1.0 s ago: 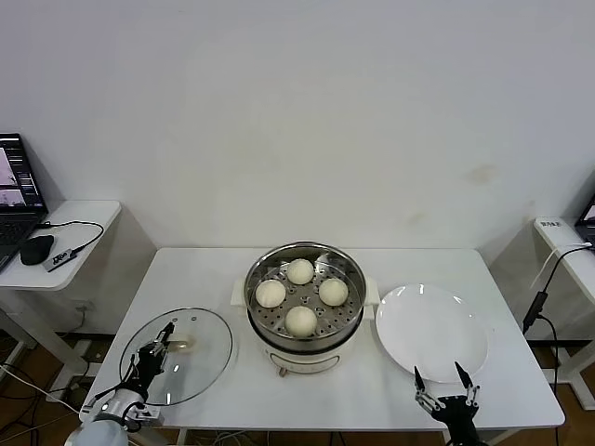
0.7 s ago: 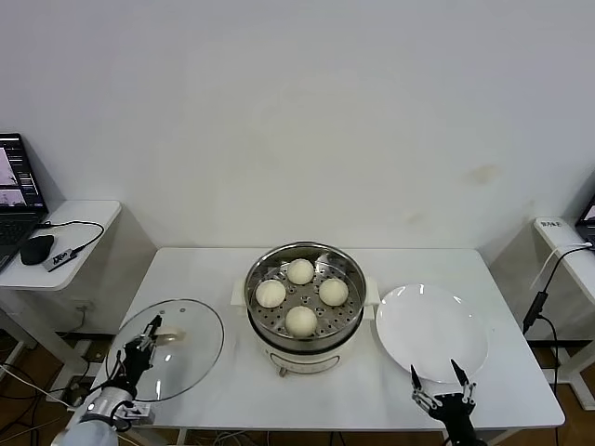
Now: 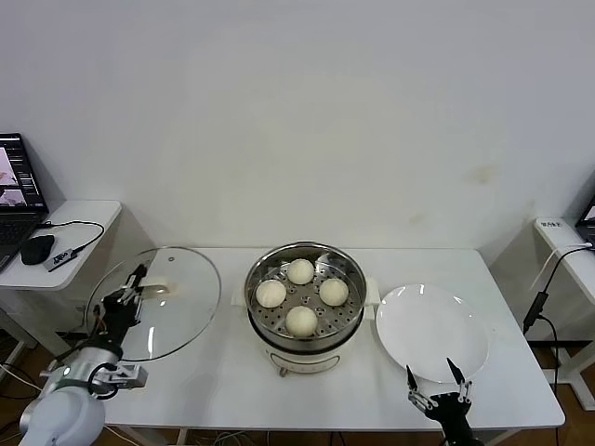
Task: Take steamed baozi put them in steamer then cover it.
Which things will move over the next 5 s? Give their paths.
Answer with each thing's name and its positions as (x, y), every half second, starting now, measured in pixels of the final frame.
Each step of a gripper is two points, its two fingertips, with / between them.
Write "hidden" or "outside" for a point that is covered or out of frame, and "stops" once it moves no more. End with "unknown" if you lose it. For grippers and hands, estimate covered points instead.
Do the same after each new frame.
glass lid with cream handle: (153, 303) (202, 285) (252, 277) (294, 282) (305, 287) stops
robot's left gripper: (144, 265)/(146, 267) (190, 245)/(192, 248) (242, 236)/(243, 239) (287, 242)/(288, 244) (301, 248)/(301, 250) (302, 252)/(303, 255) (303, 249)/(304, 256) (296, 244)/(300, 268) (282, 252)/(297, 281) (201, 294)/(244, 311) (156, 352)/(200, 352)
robot's right gripper: (447, 358)/(409, 364) (447, 360)/(409, 368) (436, 364)/(399, 372) (434, 367)/(398, 375) (431, 368)/(395, 377) (428, 369)/(392, 378) (426, 370)/(390, 379) (423, 370)/(387, 380) (423, 372)/(388, 382) (424, 370)/(388, 380) (429, 384)/(392, 393)

